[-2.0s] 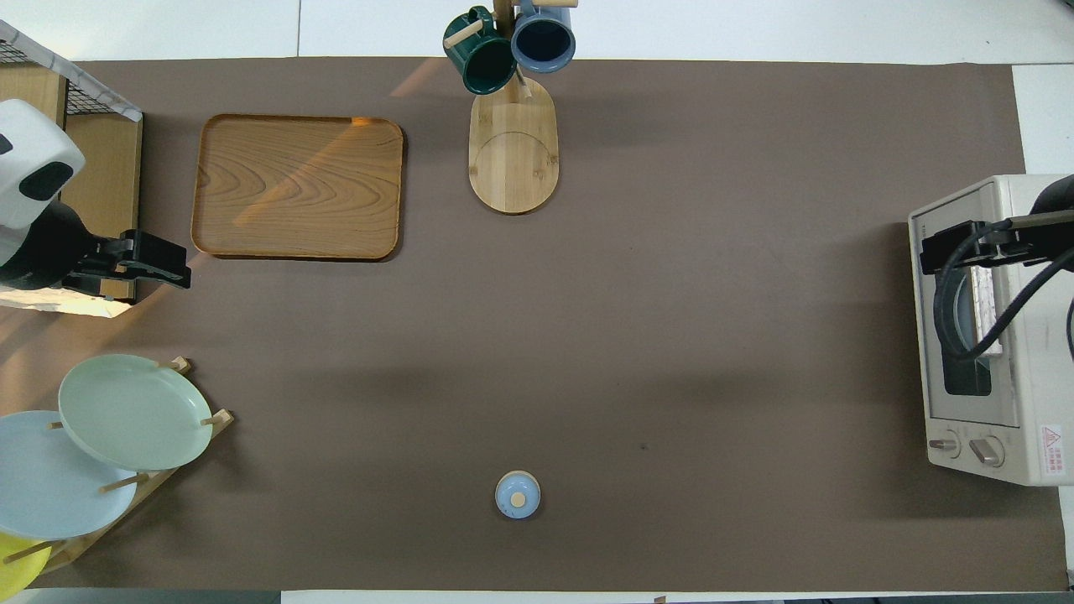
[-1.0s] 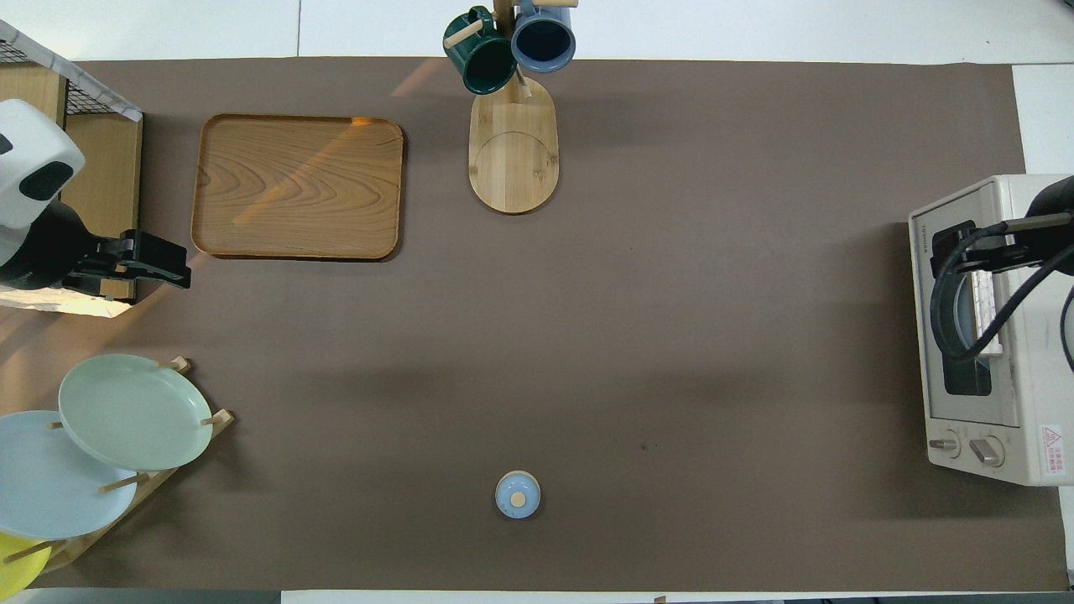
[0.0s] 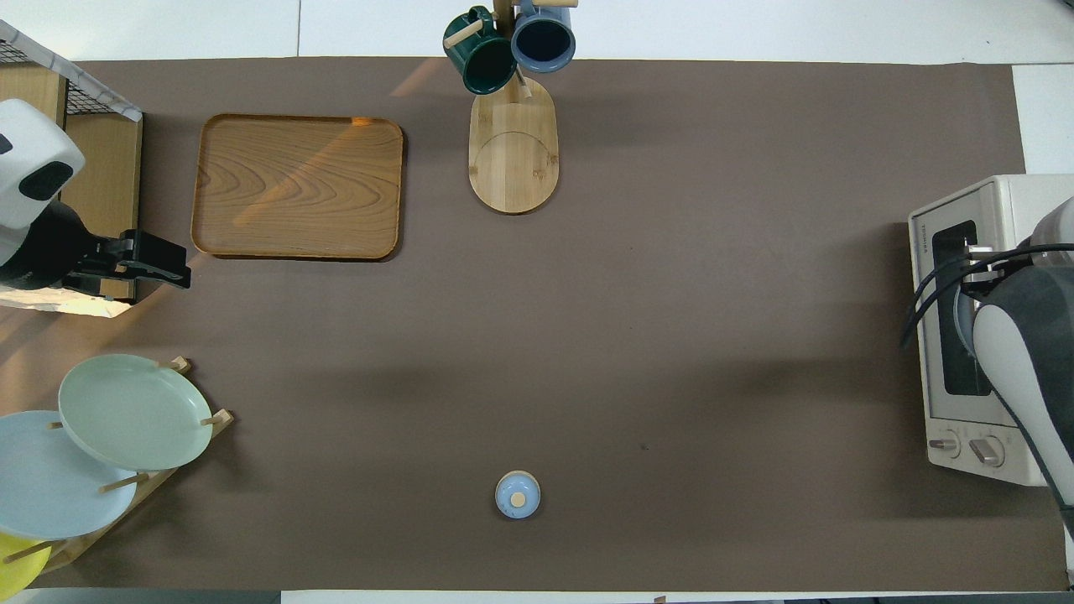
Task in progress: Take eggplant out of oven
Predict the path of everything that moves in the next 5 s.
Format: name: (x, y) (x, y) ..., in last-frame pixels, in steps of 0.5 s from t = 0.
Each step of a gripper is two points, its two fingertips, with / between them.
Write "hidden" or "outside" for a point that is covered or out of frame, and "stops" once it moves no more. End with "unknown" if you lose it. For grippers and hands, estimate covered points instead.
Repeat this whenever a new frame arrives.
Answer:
toaster oven door: (963, 305) (960, 305) (935, 305) (889, 311) (874, 314) stops
light blue plate: (1007, 314) hidden hidden hidden hidden (955, 315) hidden hidden hidden hidden (718, 292)
robot's right gripper: (998, 300)/(997, 300) (998, 307)/(997, 307) (927, 304)/(927, 304) (831, 302)/(831, 302) (809, 306)/(808, 306) (772, 304)/(771, 304) (877, 290)/(830, 287) (906, 300)/(863, 298) (901, 307)/(869, 305) (873, 310)/(872, 310) (699, 300)/(698, 300)

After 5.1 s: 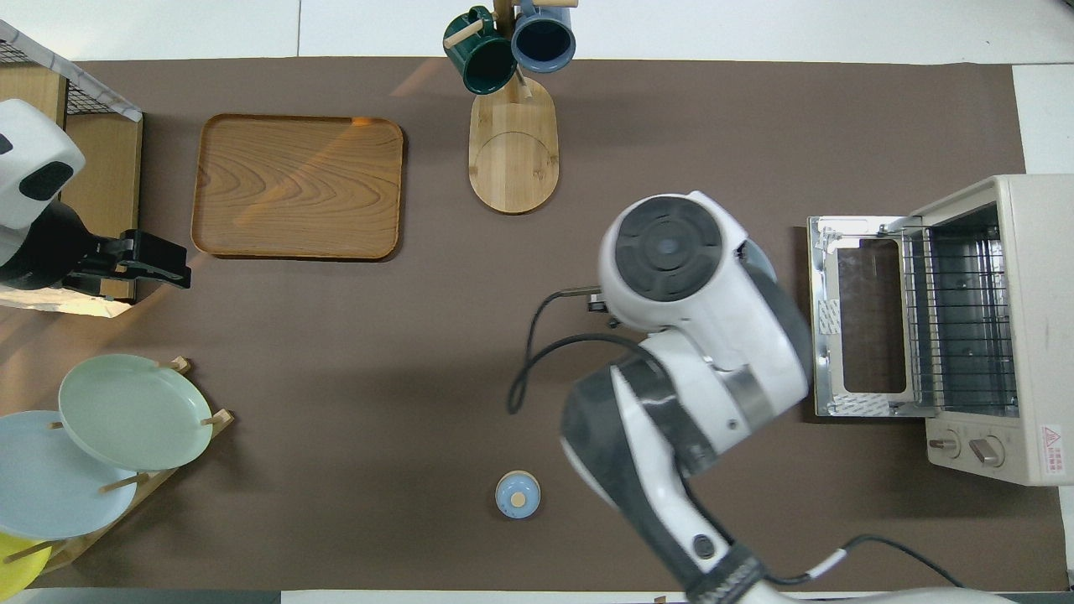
toaster oven door: (869, 315) (869, 315) (869, 315) (869, 315) (869, 315) (869, 315) (869, 315) (869, 315) (871, 315) (897, 312) (933, 307)
light blue plate: (718, 292) (568, 317) hidden hidden (519, 332) stops
purple eggplant: hidden (547, 320) hidden hidden (500, 336) stops
robot's left gripper: (179, 275)/(94, 282) (179, 275)/(94, 282) (179, 275)/(94, 282) (179, 275)/(94, 282) (186, 276)/(101, 282) (224, 272)/(137, 278) (409, 267)/(335, 276) (514, 287)/(452, 301) (527, 313)/(469, 329) (537, 325)/(481, 342) (530, 328)/(486, 342)
robot's right gripper: (648, 304)/(646, 304) (480, 322)/(479, 322) (464, 328)/(452, 326) (542, 277)/(526, 277) (722, 279)/(722, 279) (778, 299)/(777, 299) (789, 312)/(788, 312) (799, 314)/(798, 314) (808, 318)/(807, 318) (848, 313)/(847, 313) (969, 307)/(968, 307)

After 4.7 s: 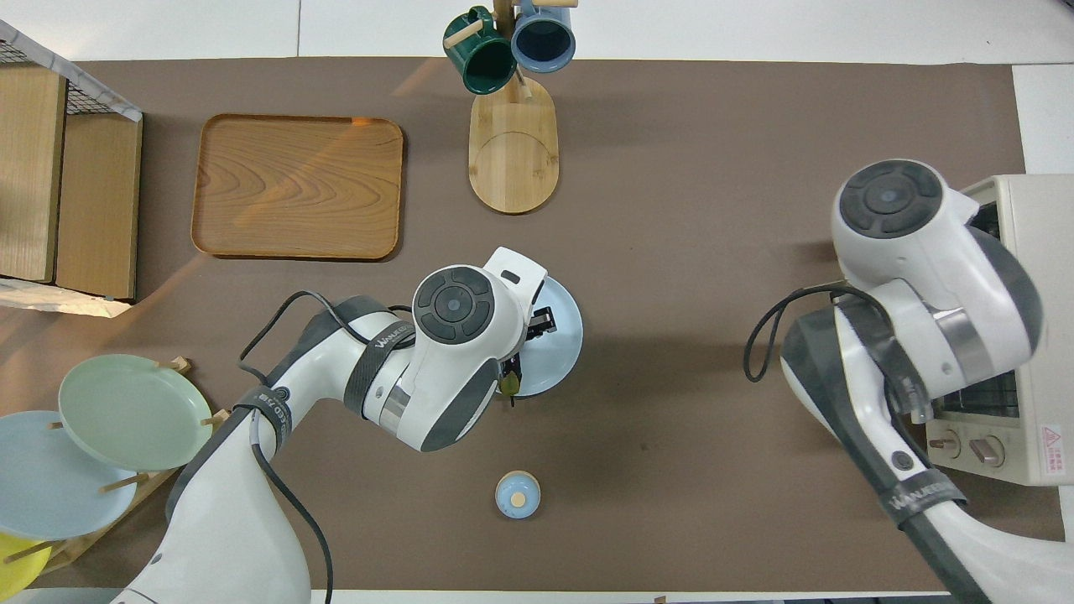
toaster oven door: (915, 309) (945, 307) (963, 305) stops
purple eggplant: (500, 336) (501, 336) (488, 316) (418, 254) (292, 182) (287, 176) (292, 179) stops
robot's left gripper: (534, 326)/(484, 342) (527, 328)/(488, 341) (516, 322)/(498, 328) (433, 244)/(414, 250) (304, 181)/(285, 184) (296, 168)/(278, 169) (304, 177)/(286, 178) (306, 170)/(257, 171) (252, 163)/(184, 166) (170, 207)/(86, 210) (175, 294)/(91, 298)
robot's right gripper: (898, 309)/(898, 309) (984, 307)/(980, 308) (1010, 327)/(996, 328) (1018, 309)/(976, 308) (1038, 300)/(945, 298) (1030, 293)/(936, 292) (1036, 285)/(941, 284) (1045, 275)/(950, 273) (1039, 275)/(945, 274) stops

